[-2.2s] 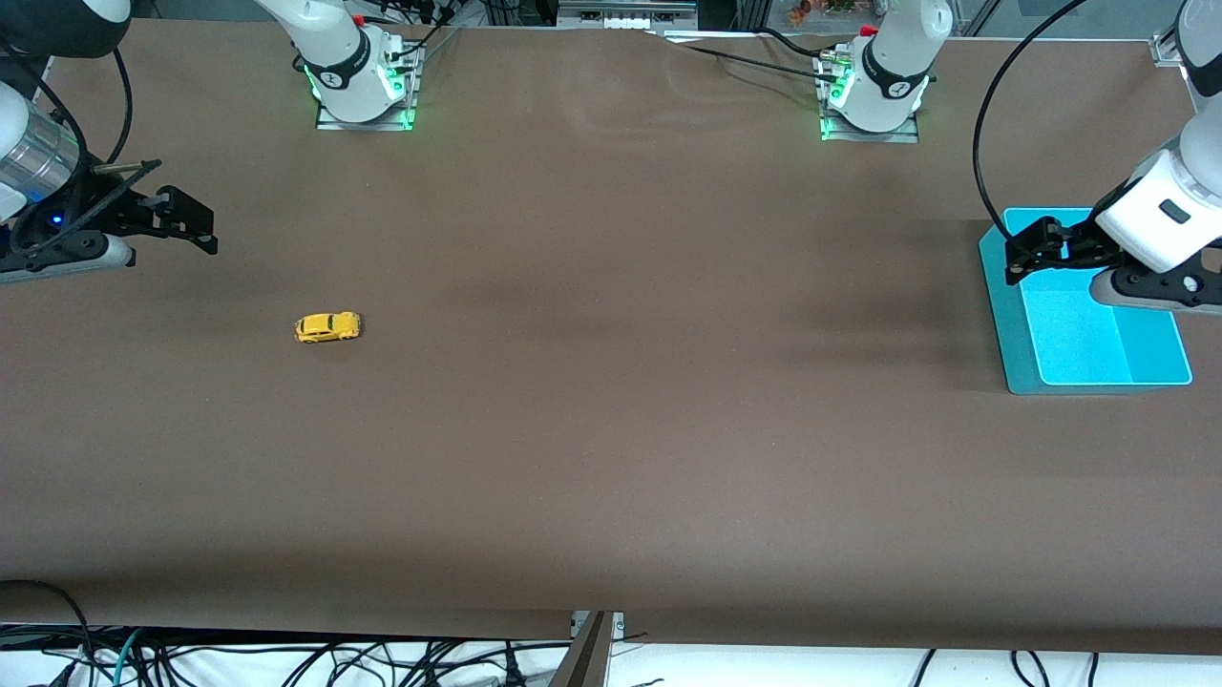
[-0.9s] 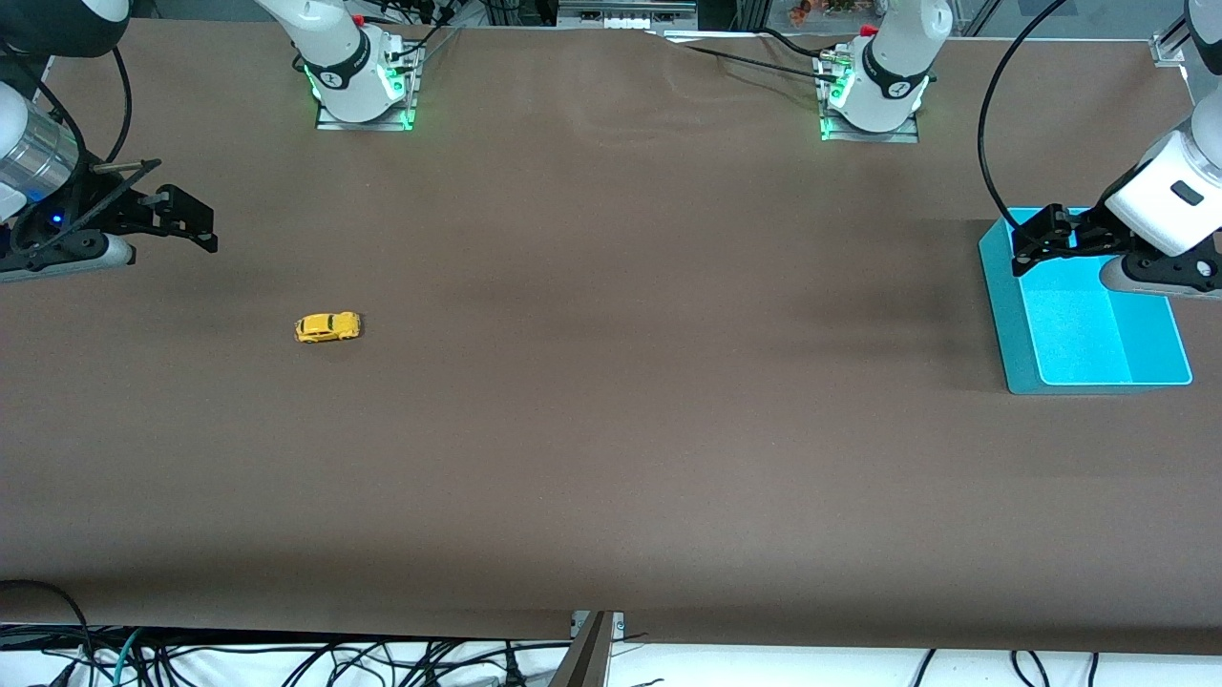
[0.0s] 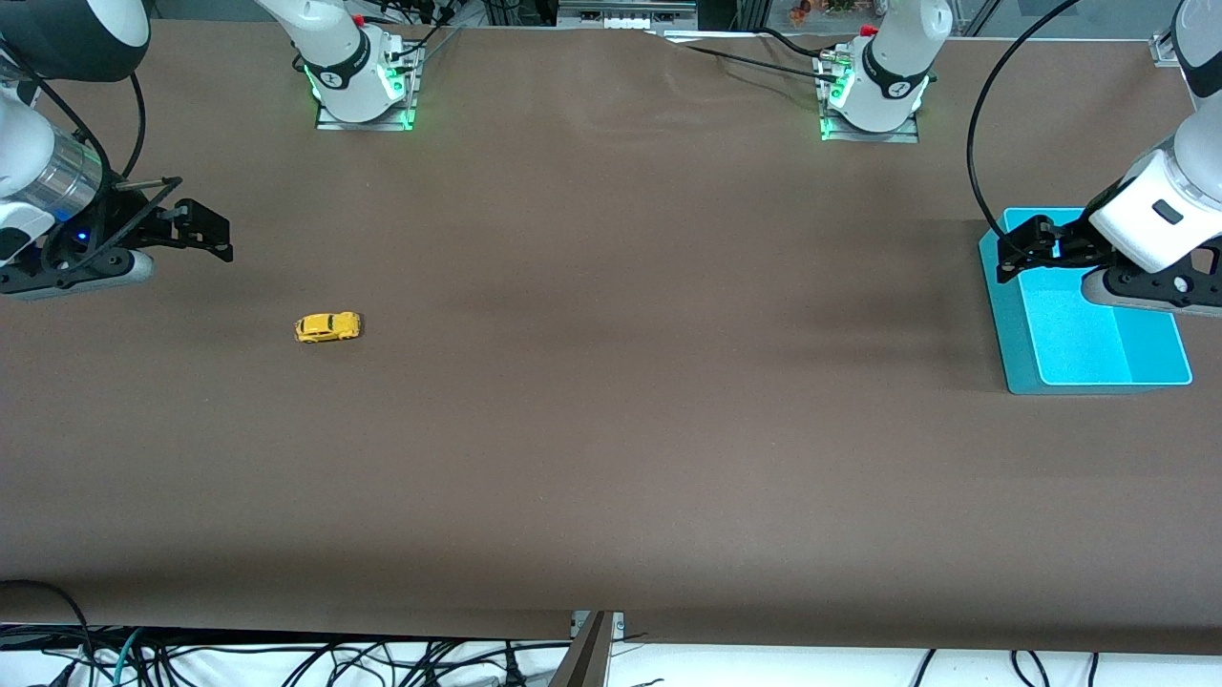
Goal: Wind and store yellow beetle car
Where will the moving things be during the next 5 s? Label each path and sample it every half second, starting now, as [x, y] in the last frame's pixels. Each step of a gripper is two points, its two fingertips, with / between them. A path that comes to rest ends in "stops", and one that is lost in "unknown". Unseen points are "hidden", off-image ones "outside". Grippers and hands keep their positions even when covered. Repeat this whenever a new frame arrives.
left gripper: [229, 260]/[231, 246] [229, 262]/[231, 248] [234, 264]/[236, 250] [239, 266]/[241, 252] [244, 267]/[245, 254] [249, 267]/[249, 252] [269, 275]/[271, 251] [278, 333]/[291, 297] [305, 348]/[319, 311] [311, 355]/[324, 316] [317, 348]/[326, 316]
right gripper: [1000, 281]/[999, 267] [1001, 297]/[999, 284] [968, 291]/[966, 278] [935, 284]/[933, 271] [918, 282]/[916, 268] [925, 285]/[924, 272] [933, 291]/[931, 277] [930, 305]/[928, 289] stops

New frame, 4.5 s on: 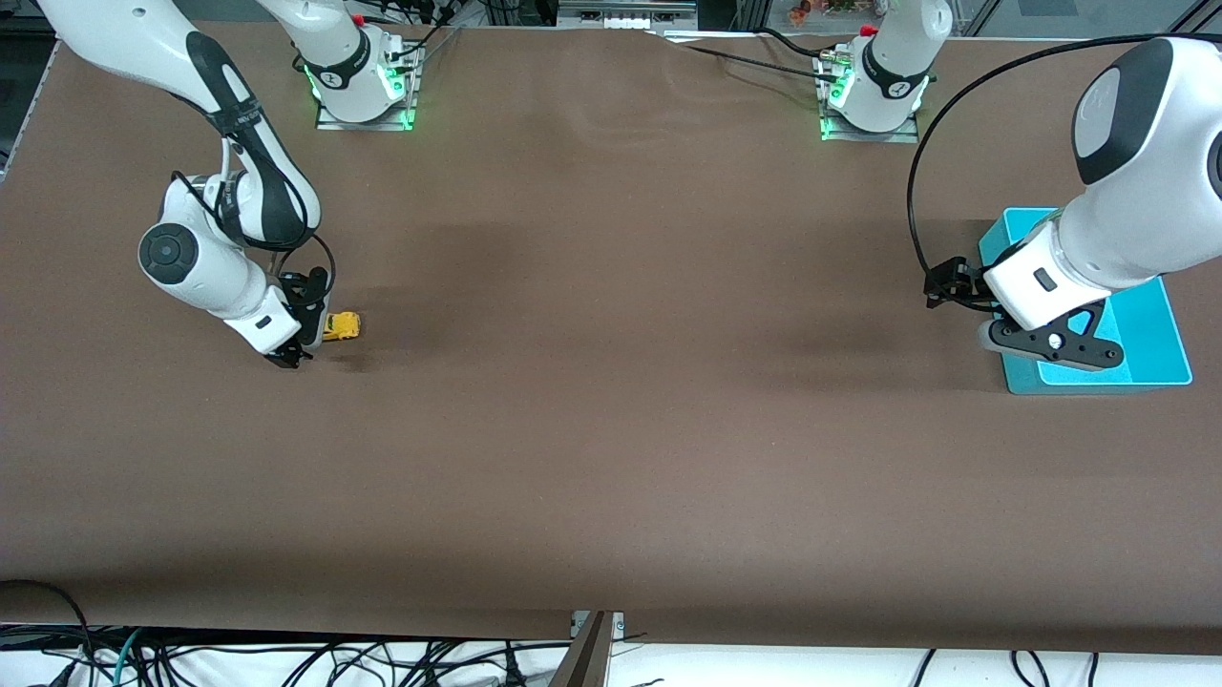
yellow toy beetle car: [328, 326] [328, 326] [328, 328] [328, 330] [315, 330] [291, 330] [267, 331] [266, 331] [327, 320] [486, 278] [660, 229]
left gripper: [311, 355]/[325, 317] [317, 348]/[326, 316] [322, 343]/[327, 316] [323, 343]/[327, 317] [308, 343]/[312, 317] [282, 343]/[286, 317] [257, 344]/[261, 318] [256, 345]/[261, 316] [255, 364]/[258, 315] [243, 371]/[245, 311] [232, 368]/[234, 307]

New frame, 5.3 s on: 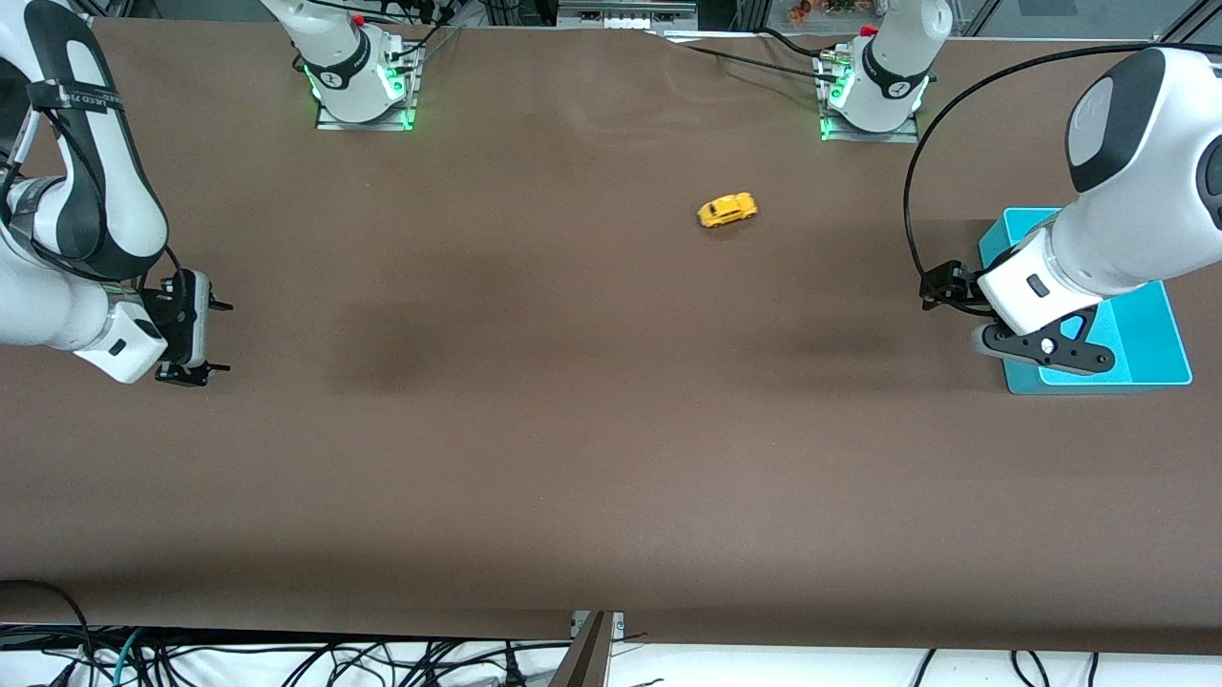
yellow toy beetle car: [727, 210] [788, 191] stops
left gripper: [229, 368]/[231, 307] [222, 368]/[226, 305] [207, 366]/[212, 304] [128, 306]/[165, 240] [88, 242]/[165, 191] [139, 219]/[172, 190] [174, 207]/[174, 194] [169, 211]/[169, 198] [170, 215]/[171, 202] [169, 211]/[171, 197] [161, 192]/[163, 178]
right gripper: [924, 309]/[920, 294] [924, 309]/[920, 294] [913, 285]/[909, 270] [939, 254]/[942, 239] [940, 236]/[945, 221] [882, 231]/[870, 209] [833, 224]/[810, 198] [809, 211]/[791, 187] [804, 205]/[789, 182] stops

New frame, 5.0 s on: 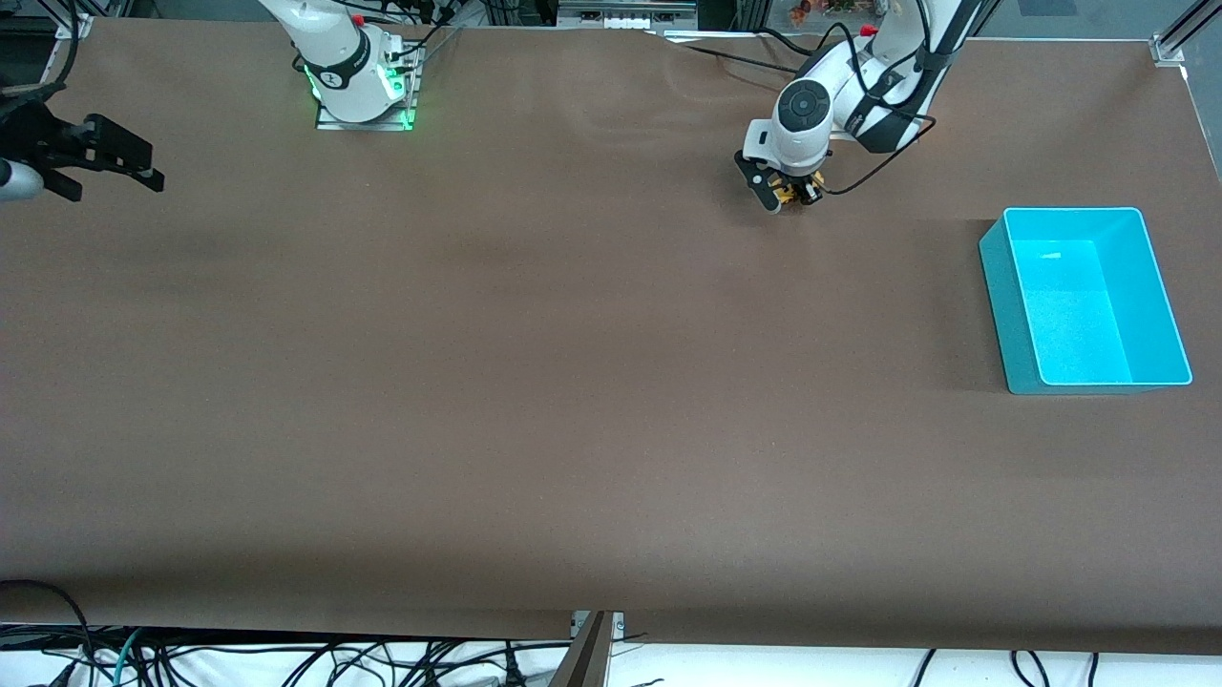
yellow toy beetle car: [796, 187] [808, 210] [870, 242] [999, 281] [1107, 304] [1096, 313] [1080, 316] [1066, 296] stops
left gripper: [160, 191]/[162, 177] [155, 192]/[157, 179] [153, 198]/[155, 184] [150, 207]/[152, 192] [187, 218]/[187, 203] [206, 223]/[208, 210] [214, 239]/[214, 223] [206, 240]/[206, 226] [200, 240]/[201, 227] stops
right gripper: [802, 198]/[791, 176] [814, 221]/[803, 199] [875, 254]/[863, 231] [1003, 292]/[991, 269] [1107, 317]/[1097, 293] [1096, 326]/[1088, 299] [1080, 329]/[1072, 305] [1066, 311]/[1059, 285] [1096, 324]/[1082, 286] [1137, 346]/[1116, 292] [1161, 381]/[1126, 315]

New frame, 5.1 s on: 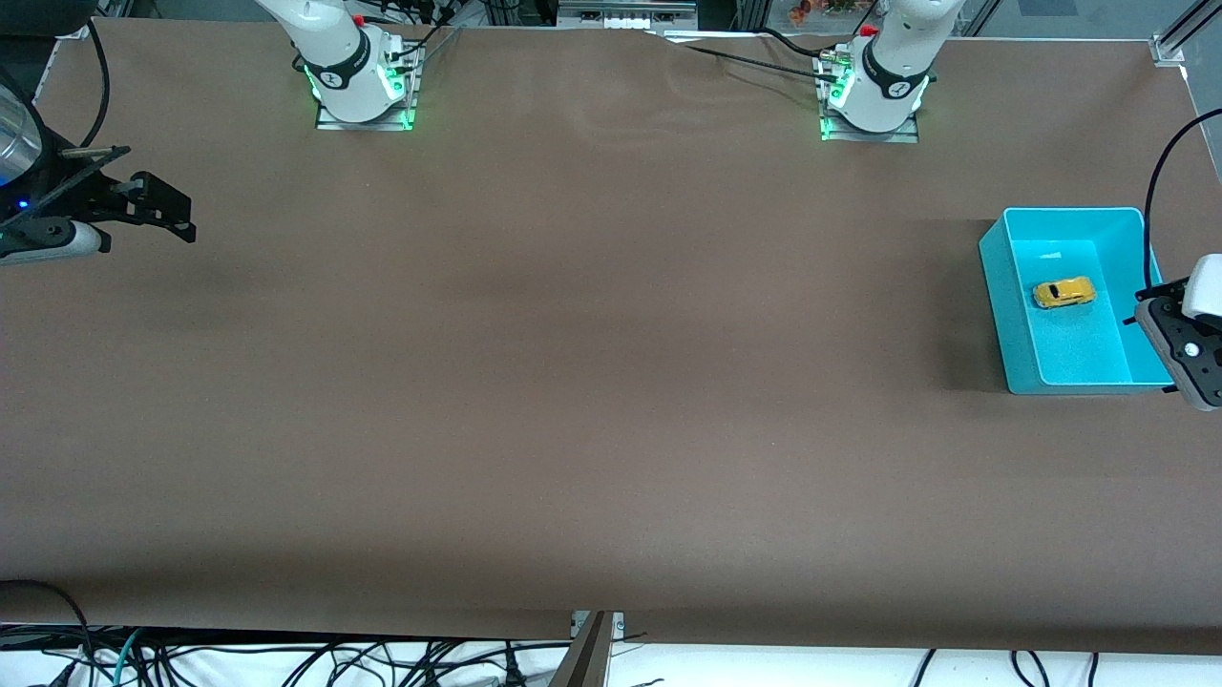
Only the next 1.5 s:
right gripper: [1165, 389]/[1127, 321] [1123, 395]/[1076, 324] [1040, 292]/[1033, 260] [1005, 256]/[1002, 237]

